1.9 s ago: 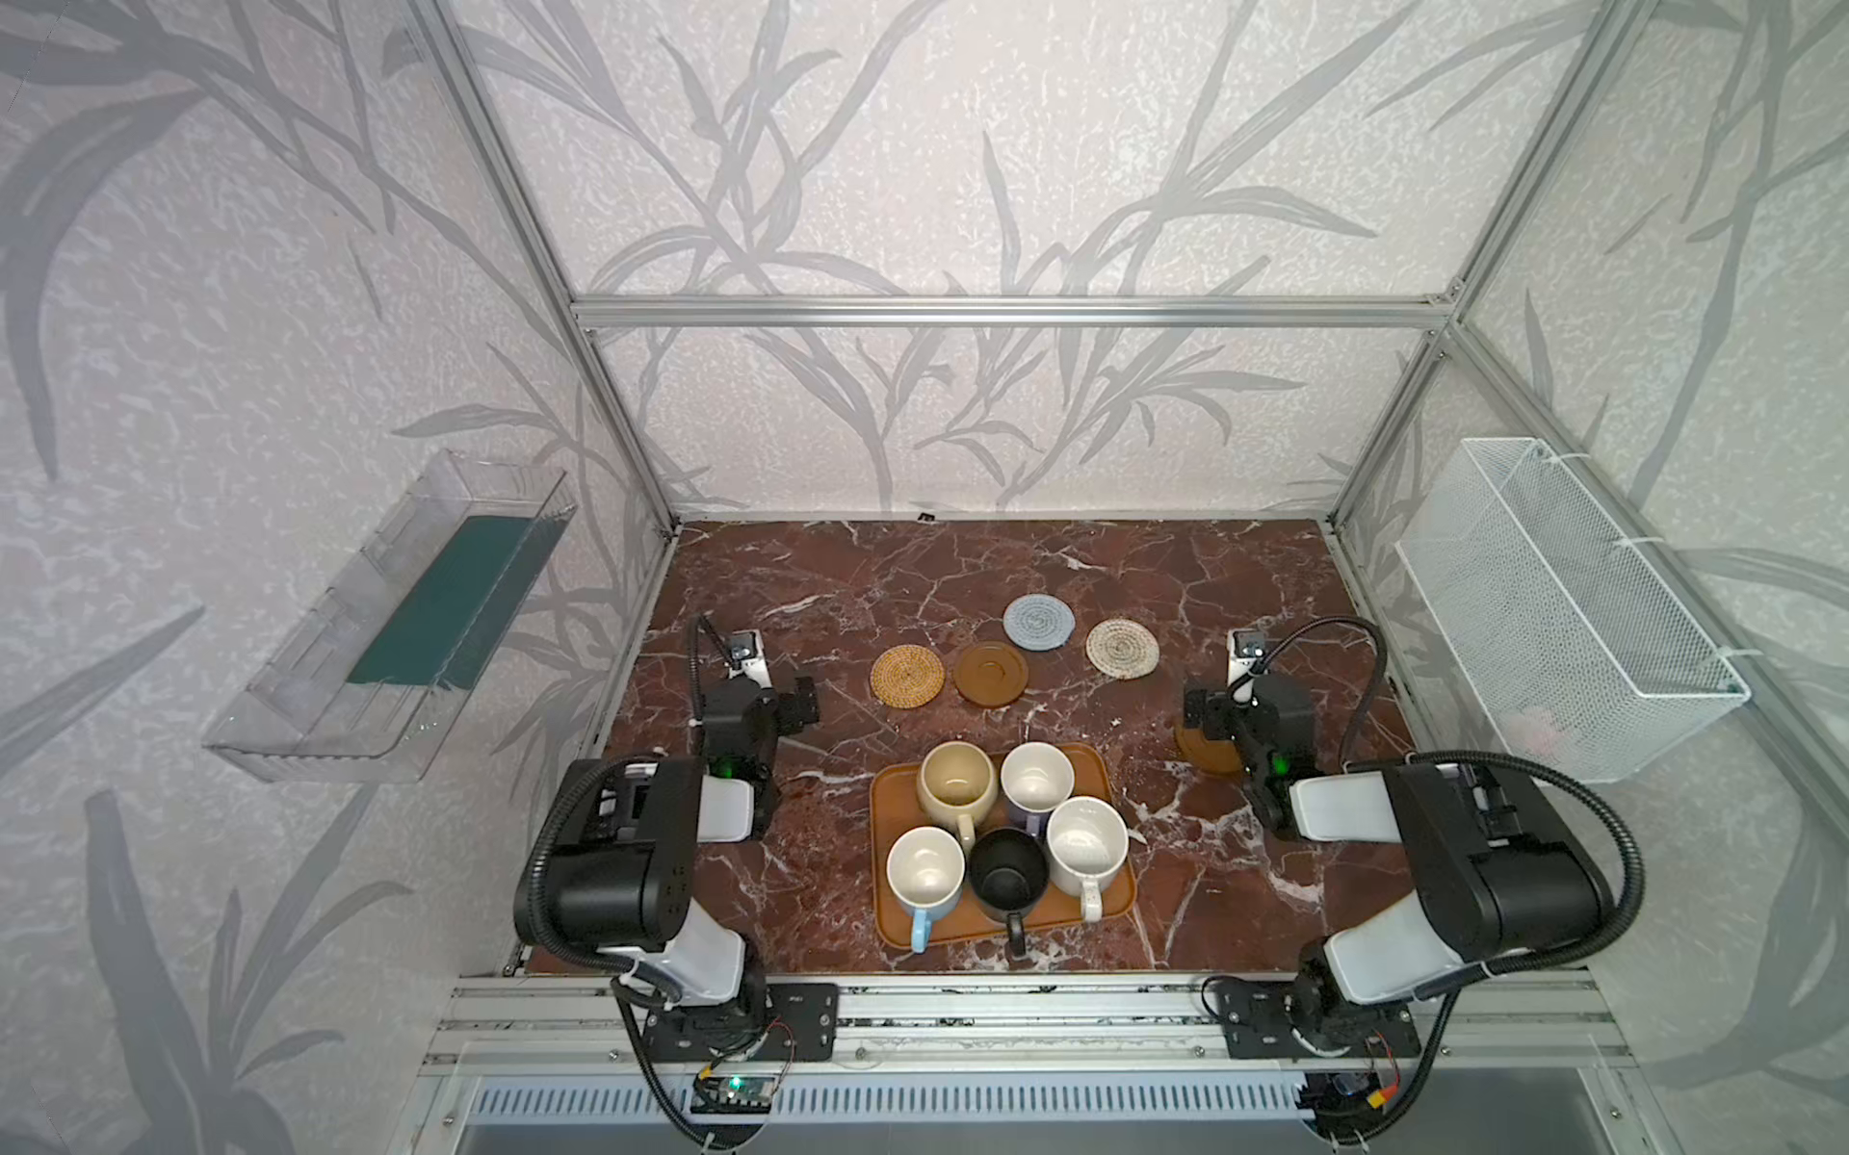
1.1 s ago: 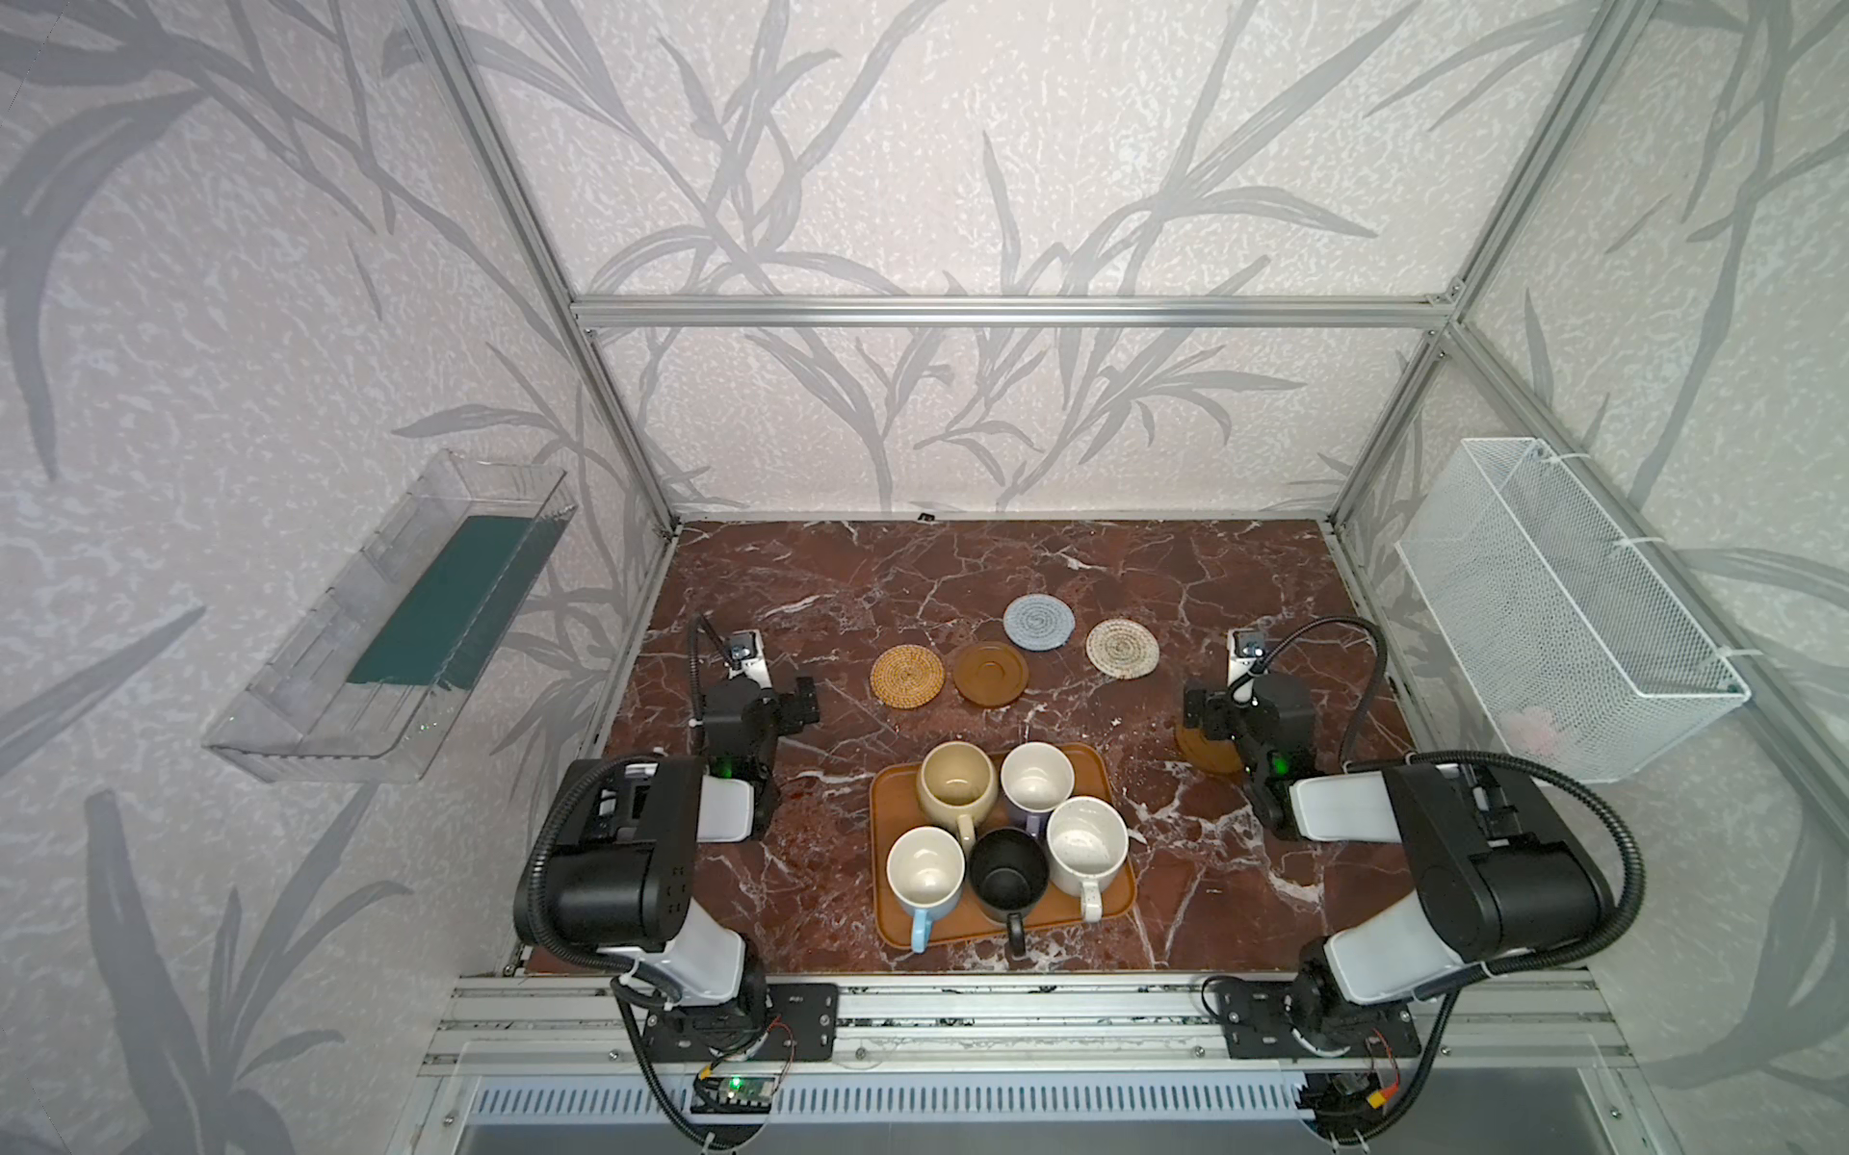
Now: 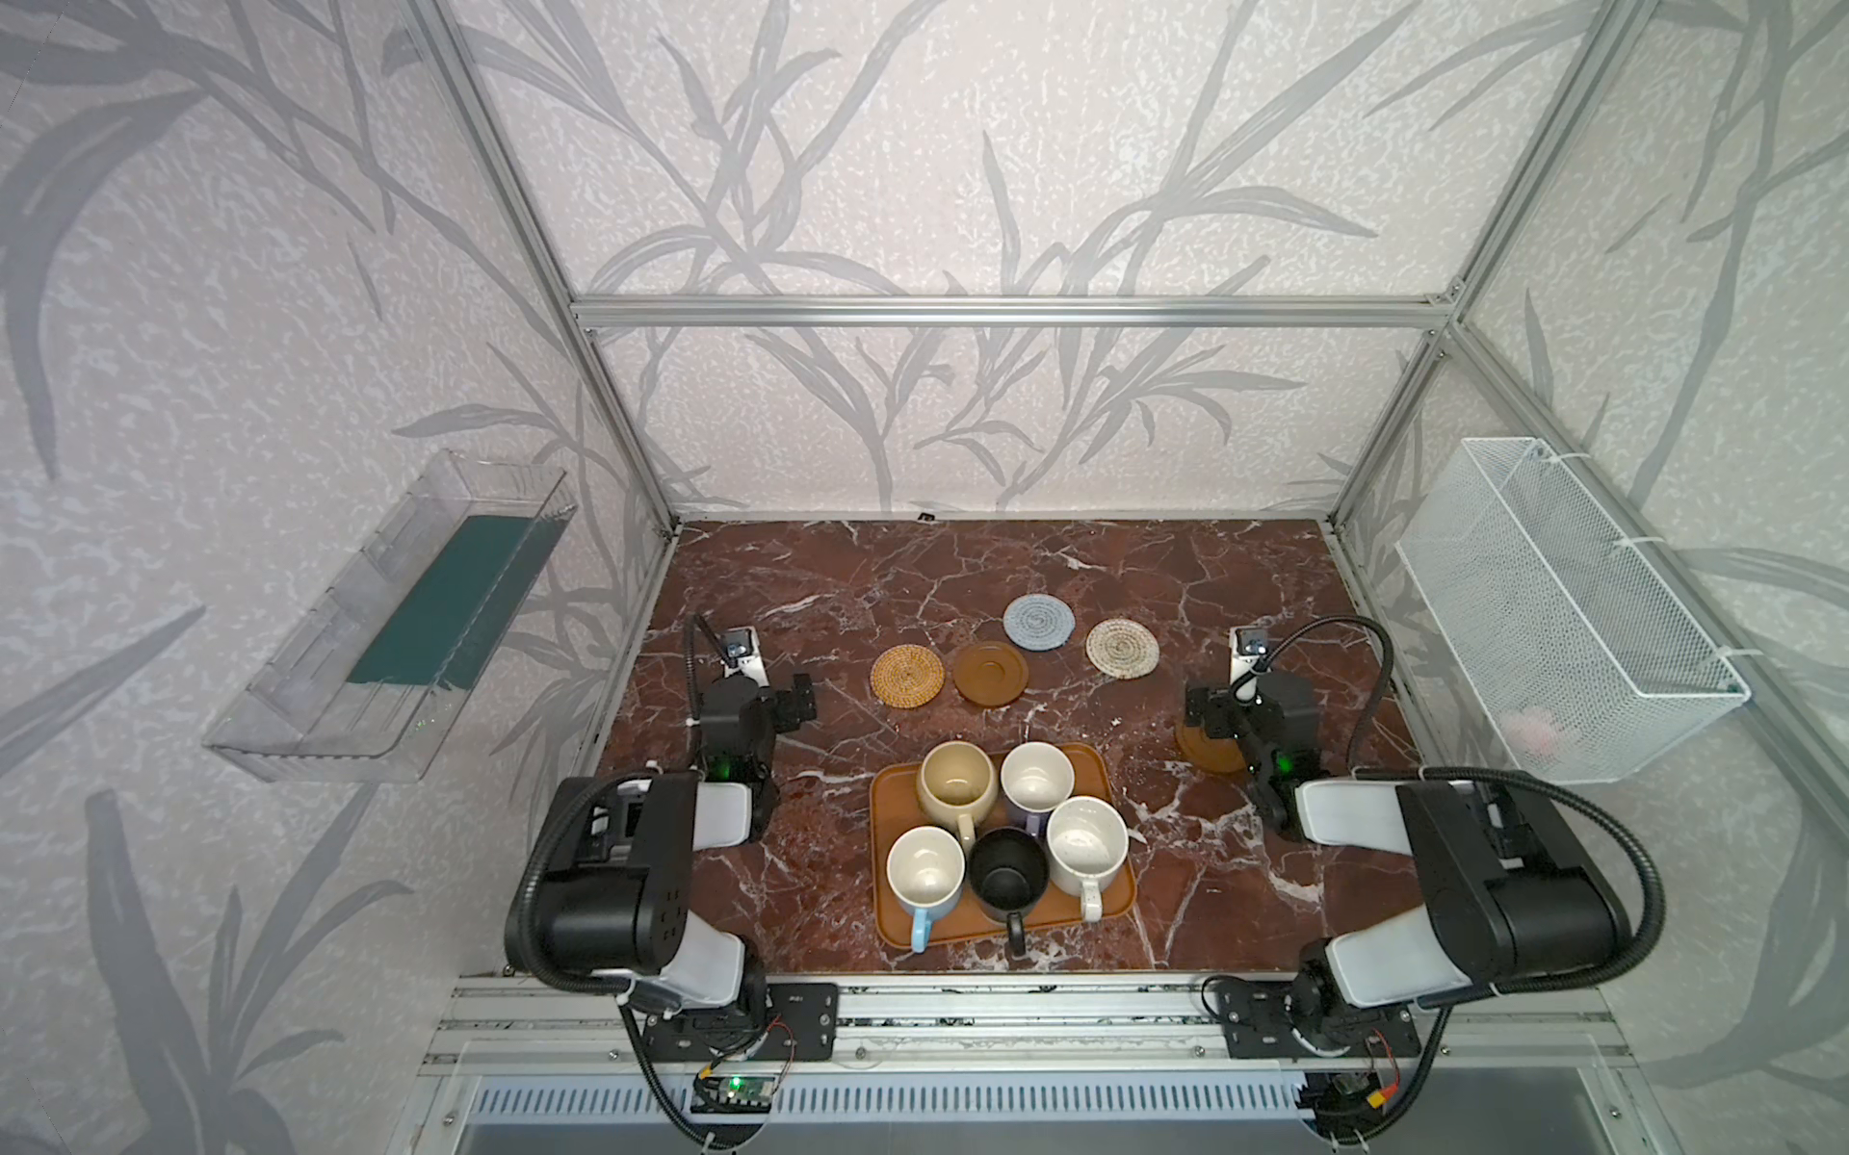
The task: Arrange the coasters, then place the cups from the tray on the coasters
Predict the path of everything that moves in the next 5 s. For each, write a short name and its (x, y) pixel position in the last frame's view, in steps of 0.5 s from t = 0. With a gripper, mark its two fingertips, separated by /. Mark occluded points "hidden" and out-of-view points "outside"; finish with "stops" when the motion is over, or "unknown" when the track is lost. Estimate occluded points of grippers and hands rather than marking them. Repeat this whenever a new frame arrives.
woven tan coaster: (907, 676) (907, 676) (907, 676) (907, 676) (907, 676) (907, 676) (884, 677) (857, 680) stops
robot's left gripper: (725, 674)/(796, 665) (709, 633)/(786, 619) (759, 623)/(823, 597) (828, 667)/(889, 650) (850, 671)/(896, 661) (855, 681)/(892, 676) (844, 684)/(877, 681) (799, 690)/(831, 683) (798, 675)/(836, 665) (868, 642)/(935, 633) (923, 658)/(988, 655)
robot's right gripper: (1193, 674)/(1264, 670) (1204, 647)/(1279, 647) (1150, 654)/(1219, 652) (1057, 660)/(1124, 646) (1038, 672)/(1103, 661) (1027, 674)/(1091, 664) (1038, 684)/(1102, 678) (1042, 678)/(1106, 673) (1042, 679)/(1107, 675) (1048, 671)/(1112, 665) (1062, 659)/(1127, 657)

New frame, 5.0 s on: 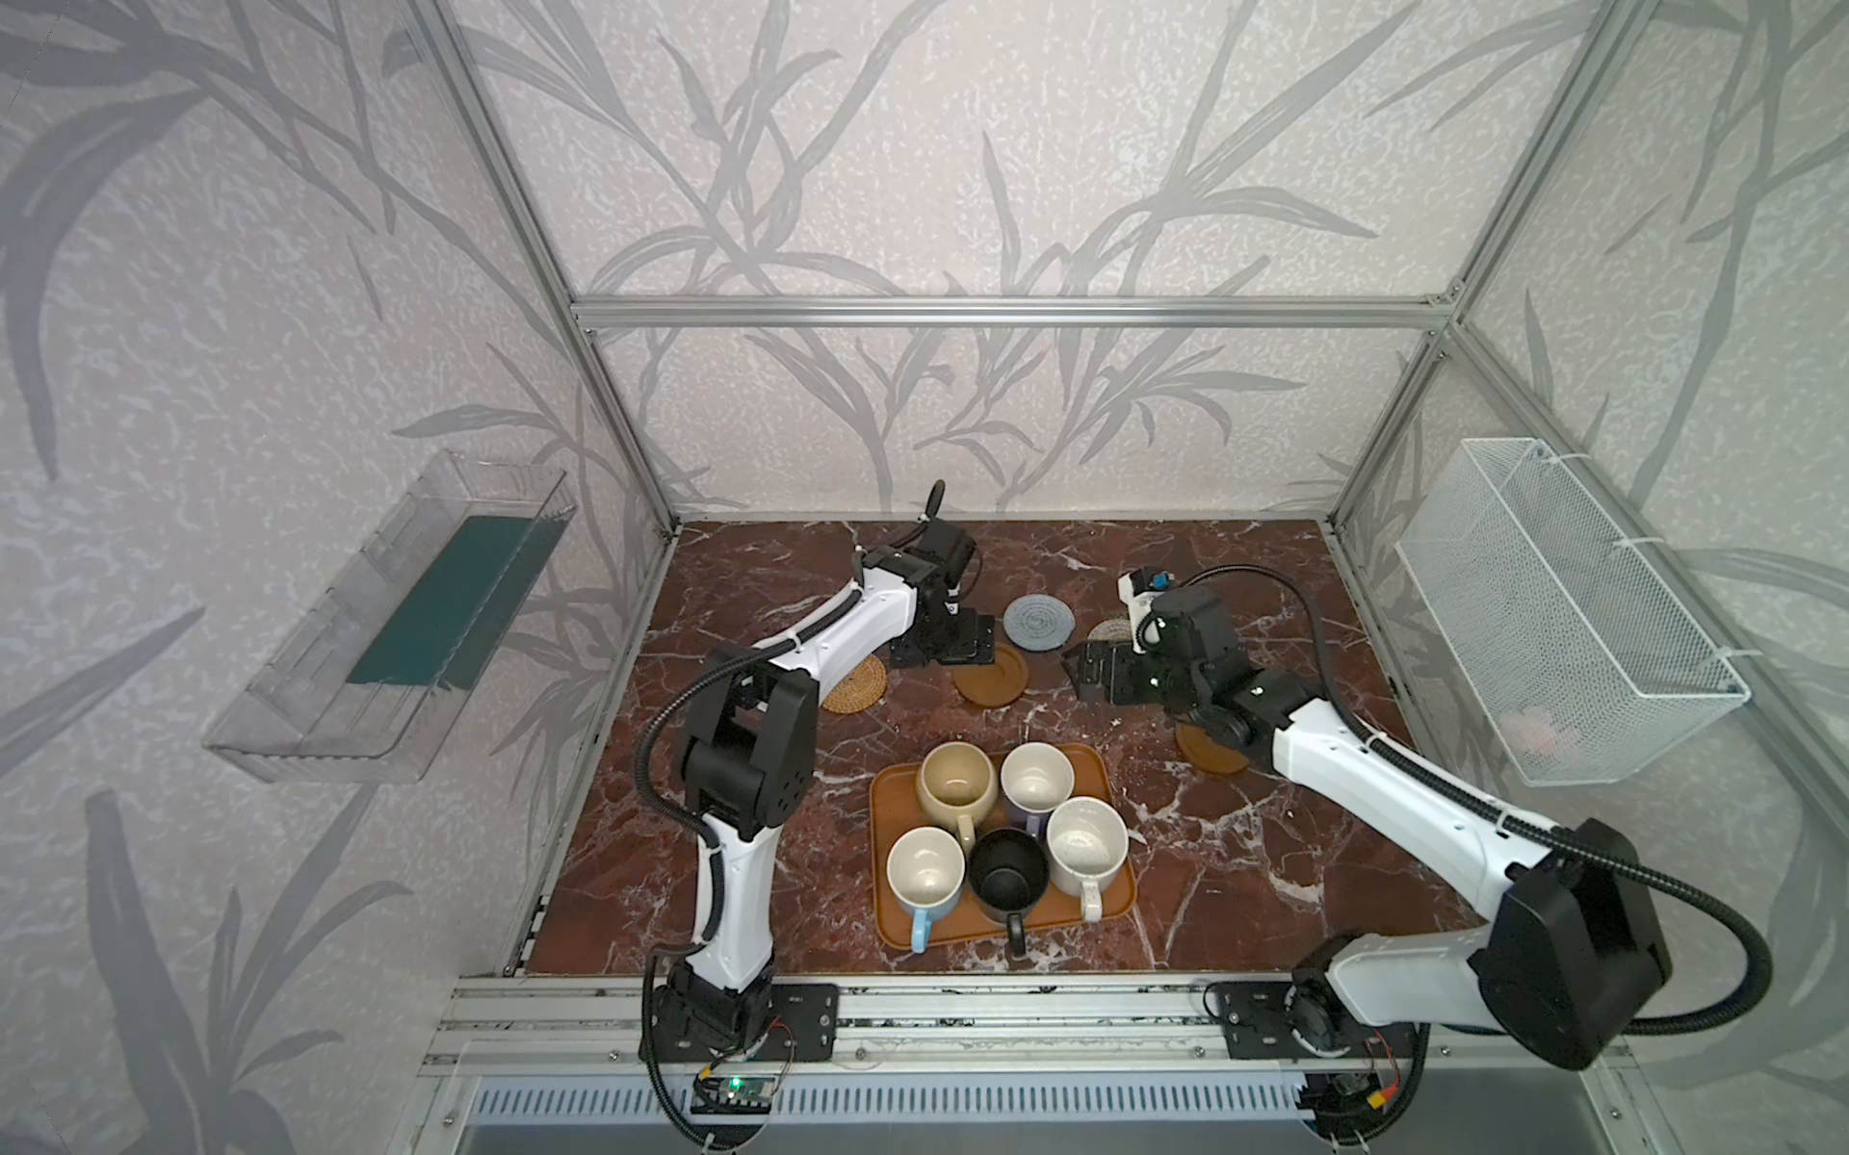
brown wooden coaster: (991, 673) (991, 673) (987, 675) (967, 674) (941, 672) stops
robot's left gripper: (925, 660)/(988, 658) (949, 666)/(997, 668) (947, 675)/(985, 679) (930, 673)/(962, 677) (899, 665)/(930, 667) (896, 670)/(928, 671) (891, 677)/(923, 679) (890, 678)/(922, 680) (881, 641)/(945, 639) (901, 623)/(969, 612) (927, 628)/(991, 617)
robot's right gripper: (1064, 658)/(1129, 657) (1076, 662)/(1138, 664) (1079, 666)/(1141, 669) (1077, 664)/(1136, 668) (1079, 664)/(1139, 670) (1072, 672)/(1131, 678) (1057, 674)/(1116, 679) (1055, 671)/(1114, 676) (1048, 651)/(1108, 653) (1031, 621)/(1082, 615) (1024, 615)/(1055, 610)

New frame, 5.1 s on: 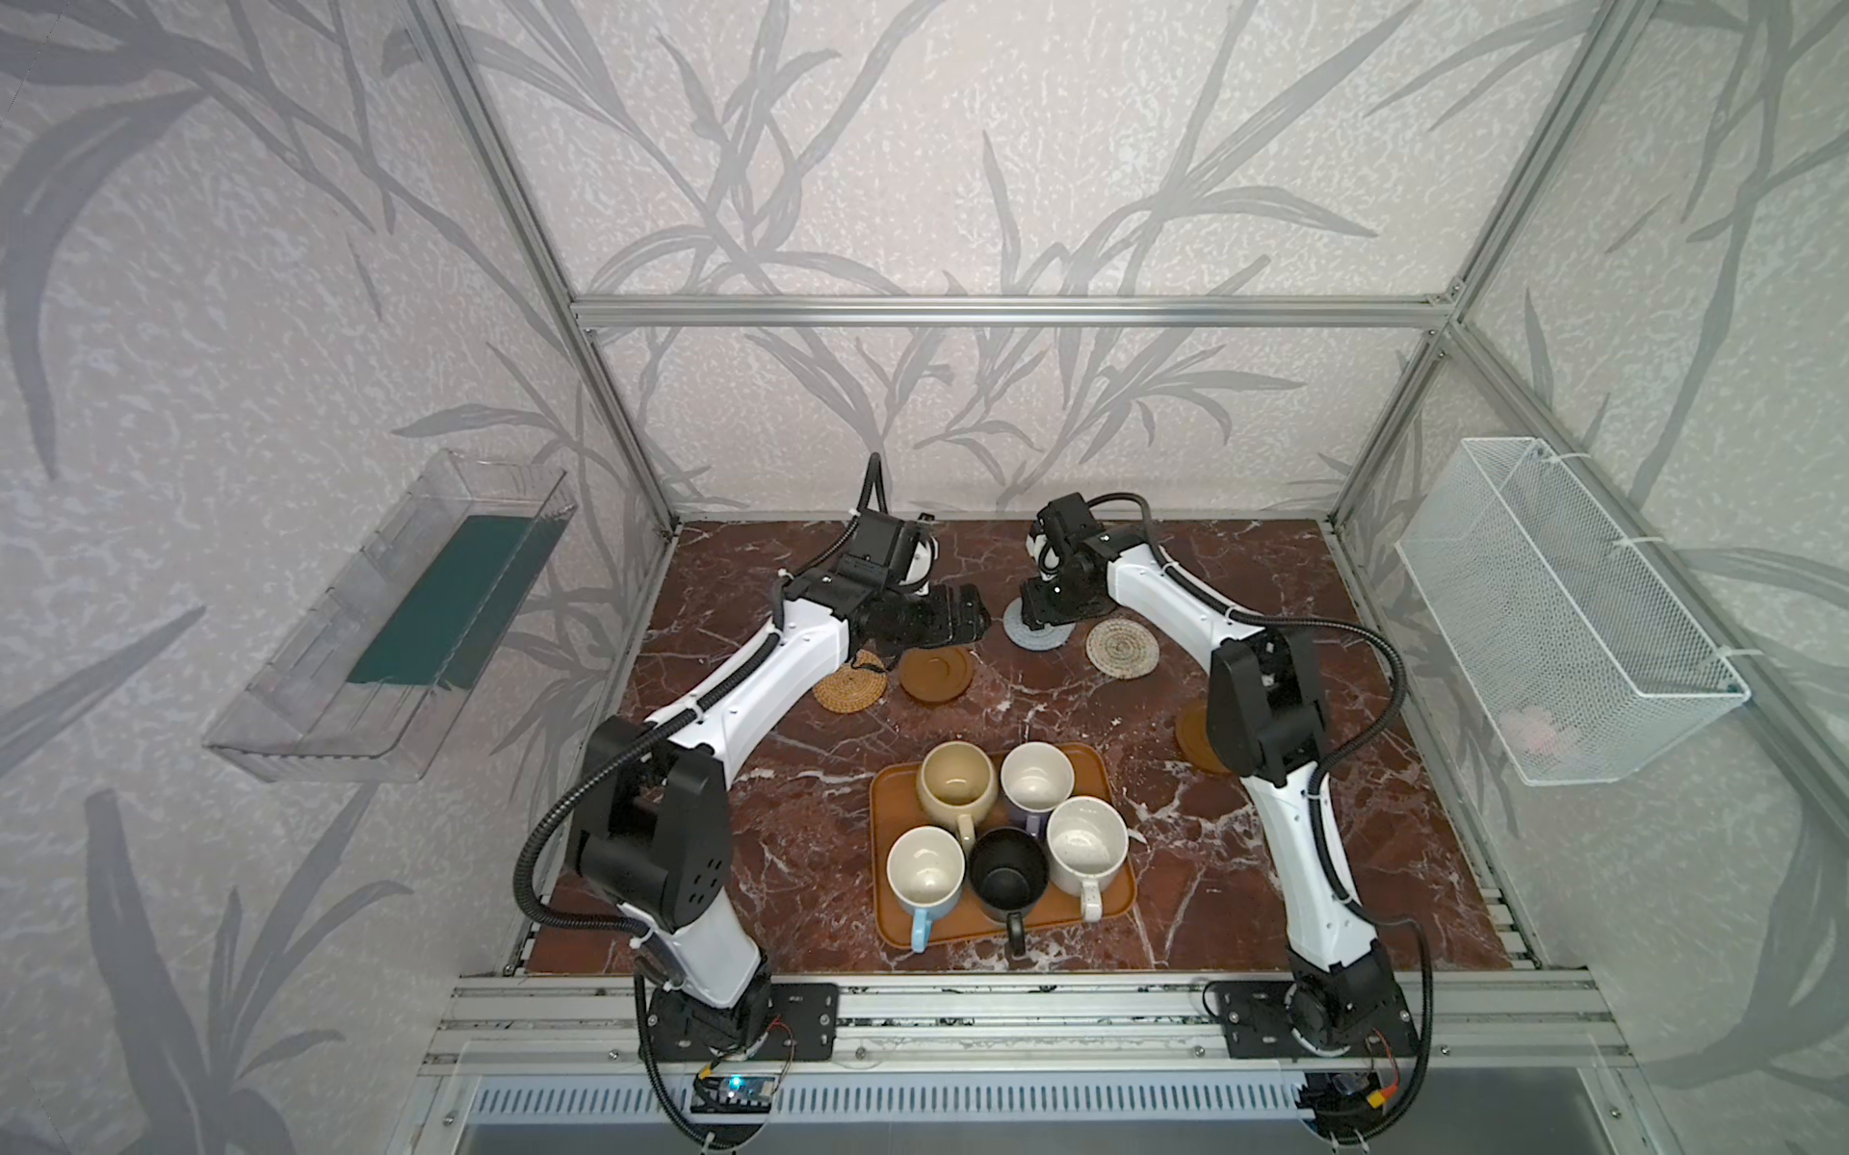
blue-grey coaster: (1037, 621) (1037, 625) (1035, 641) (1031, 658) stops
robot's left gripper: (927, 634)/(991, 622) (928, 646)/(991, 632) (924, 647)/(987, 634) (921, 647)/(984, 633) (920, 649)/(983, 635) (943, 637)/(1005, 620) (980, 636)/(1044, 628) stops
robot's right gripper: (1022, 619)/(1054, 614) (1027, 640)/(1057, 633) (1028, 657)/(1052, 649) (1018, 692)/(1041, 684) (1003, 688)/(1026, 680) (1020, 649)/(1082, 630) (1100, 624)/(1161, 622) (1102, 636)/(1151, 633) (1103, 645)/(1151, 639) (1104, 659)/(1150, 652) (1102, 675)/(1146, 666)

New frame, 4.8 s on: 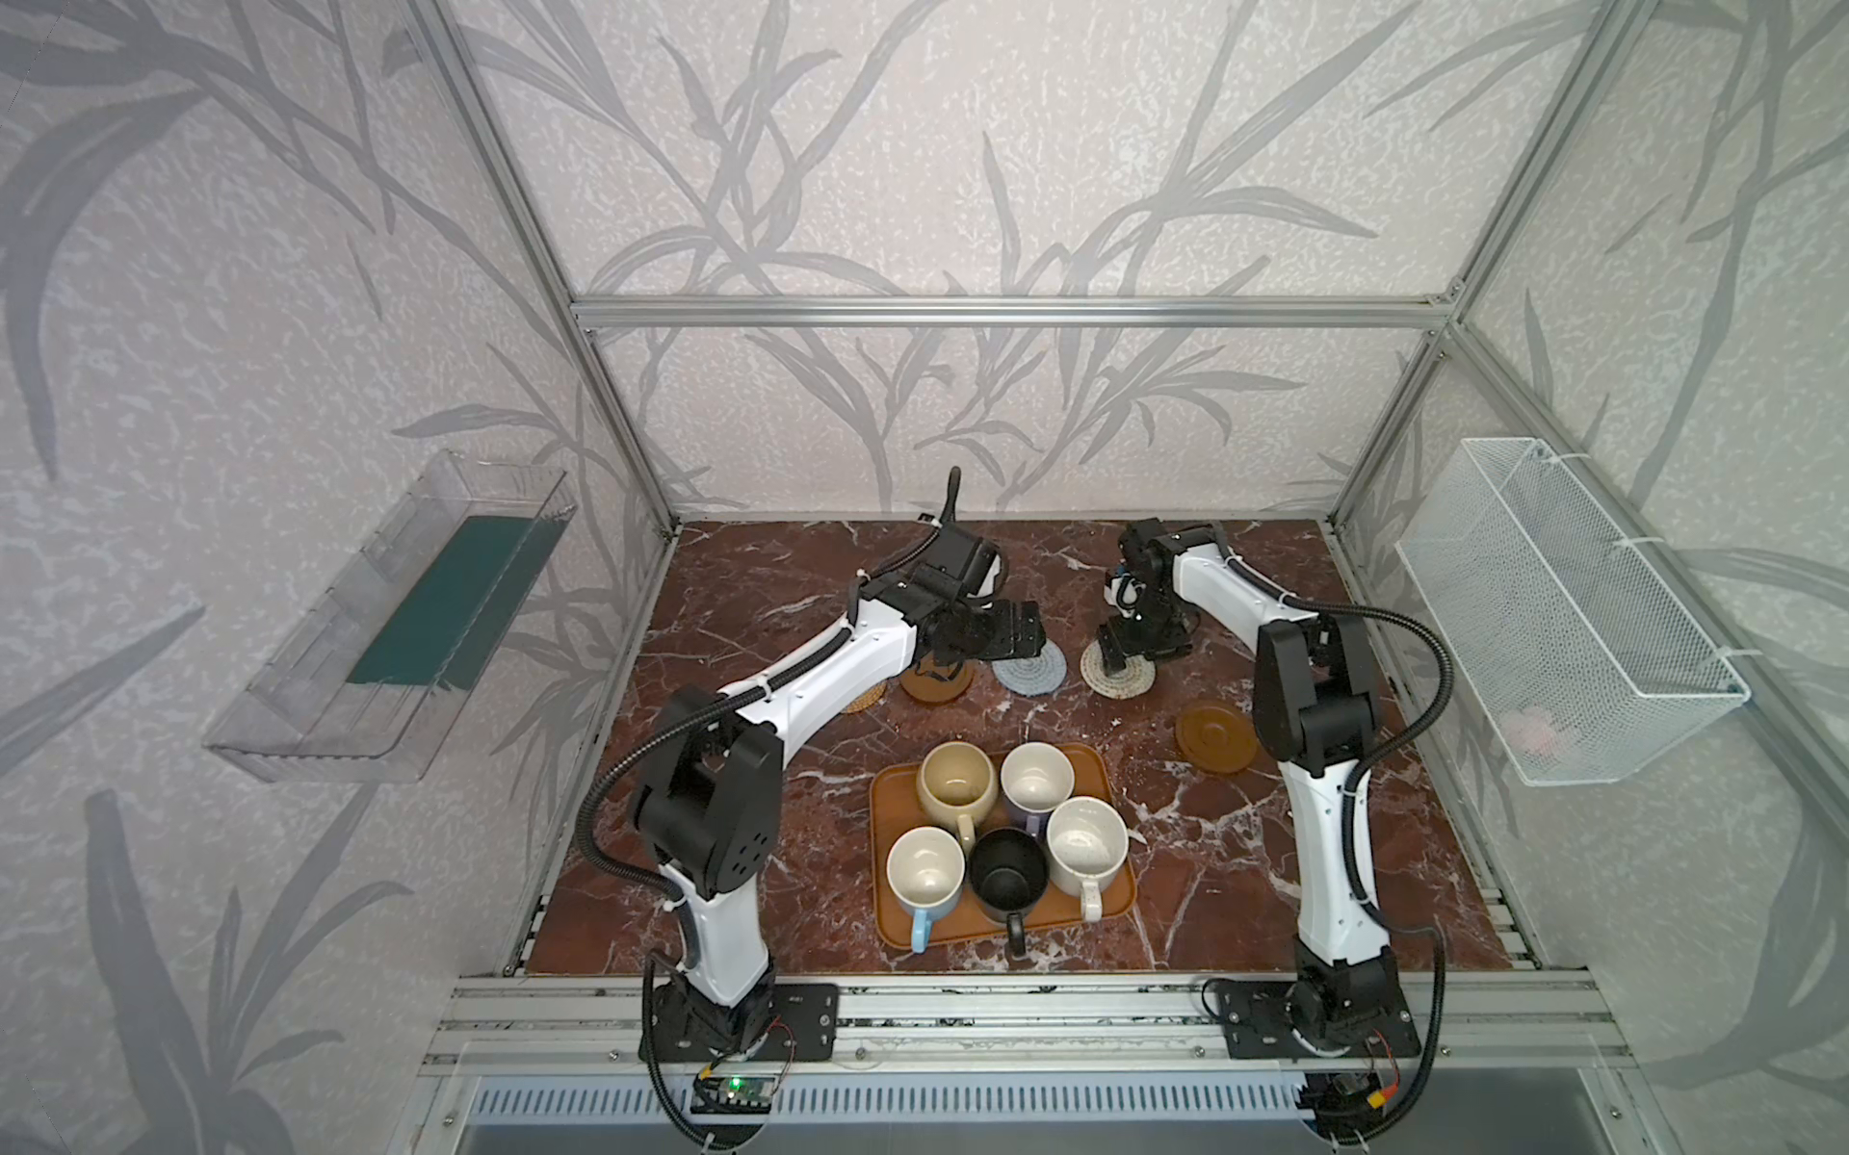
brown wooden coaster: (1216, 736) (1216, 736) (1216, 736) (1216, 736) (1216, 736) (1216, 736) (1216, 736) (1216, 736) (1214, 715) (1208, 684) (1205, 676)
robot's right gripper: (1103, 674)/(1148, 665) (1099, 659)/(1150, 648) (1117, 598)/(1186, 580) (1172, 687)/(1246, 688) (1211, 738)/(1272, 759) (1227, 737)/(1276, 752) (1224, 730)/(1269, 741) (1224, 738)/(1261, 747) (1226, 719)/(1254, 724) (1219, 684)/(1247, 689) (1216, 677)/(1243, 681)

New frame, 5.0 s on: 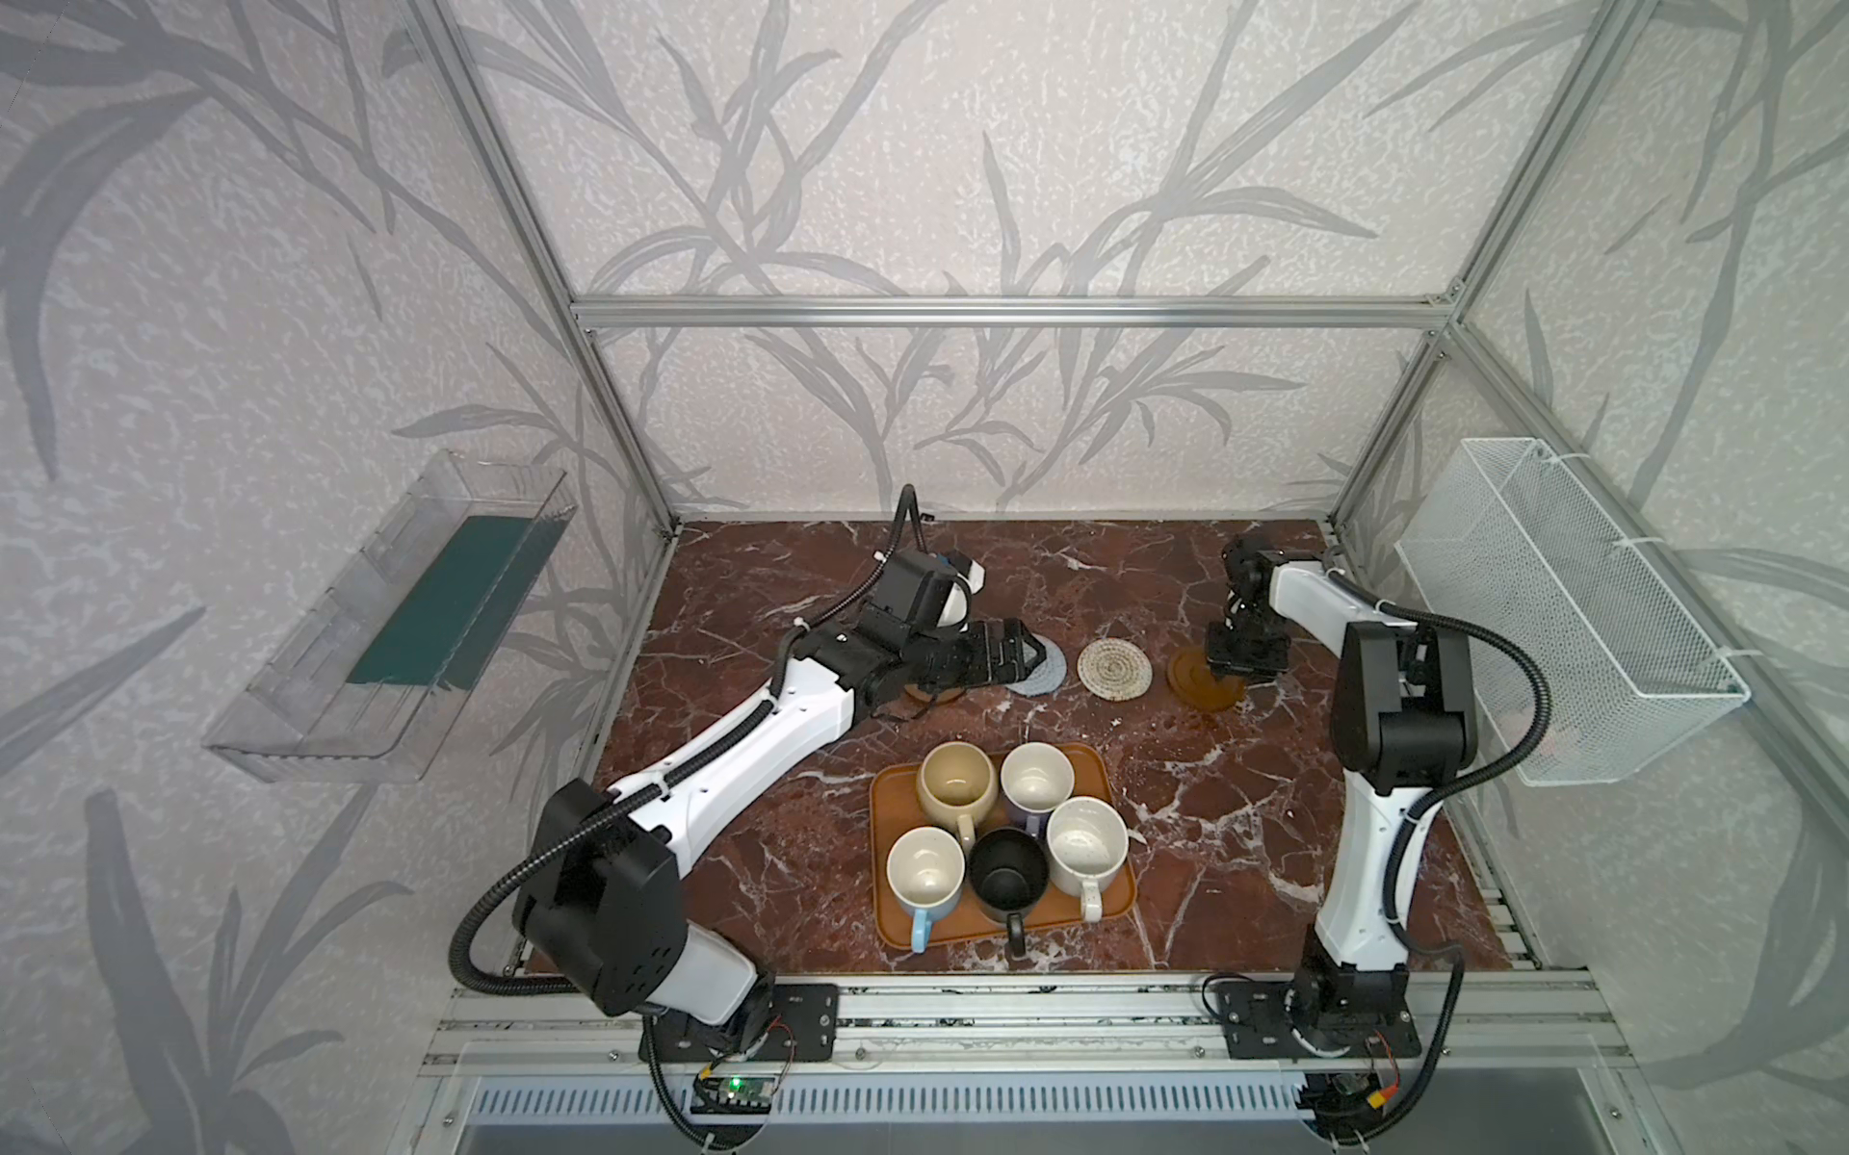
robot's left gripper: (983, 664)/(1045, 655) (984, 664)/(1046, 655) (977, 672)/(1041, 665) (937, 702)/(998, 696) (925, 774)/(974, 766) (940, 803)/(984, 800) (926, 817)/(971, 818) stops
robot's right gripper: (1216, 678)/(1244, 682) (1210, 674)/(1243, 678) (1196, 655)/(1258, 663) (1145, 669)/(1217, 674) (1082, 709)/(1149, 711) (1041, 727)/(1105, 728) (1039, 728)/(1102, 728) (1041, 731)/(1104, 730) stops

